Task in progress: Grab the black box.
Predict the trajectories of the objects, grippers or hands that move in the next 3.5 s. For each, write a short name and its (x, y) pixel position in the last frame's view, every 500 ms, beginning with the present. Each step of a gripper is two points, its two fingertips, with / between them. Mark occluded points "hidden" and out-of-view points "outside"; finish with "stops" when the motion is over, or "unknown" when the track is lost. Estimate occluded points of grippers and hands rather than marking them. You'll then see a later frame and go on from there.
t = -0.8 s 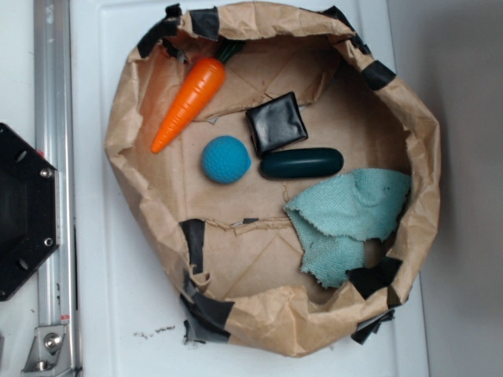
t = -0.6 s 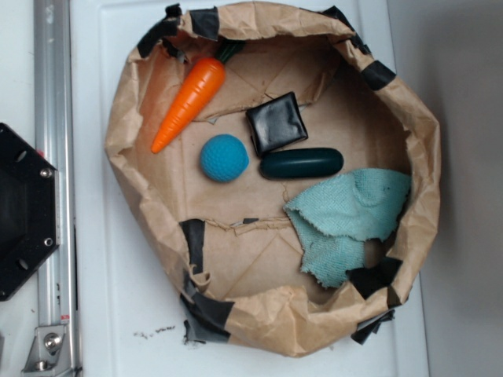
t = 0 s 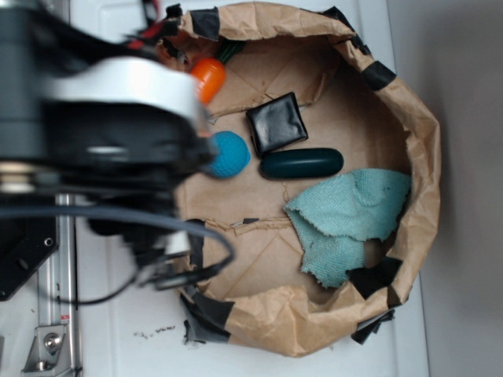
blue dimpled ball: (226, 155) (228, 154) (237, 148) (242, 151) (226, 160) (211, 169) (244, 162) (281, 153)
black box: (277, 123) (277, 123) (280, 123) (292, 123) hidden hidden hidden hidden
dark green toy cucumber: (301, 163) (302, 163) (304, 163) (322, 155) (335, 151) (348, 146) stops
robot gripper: (161, 106)/(161, 192) (223, 93)/(232, 167) (255, 88)/(273, 156) (274, 94)/(291, 155) (261, 95)/(275, 153) (248, 96)/(259, 151) (248, 97)/(257, 156) (250, 98)/(258, 161)

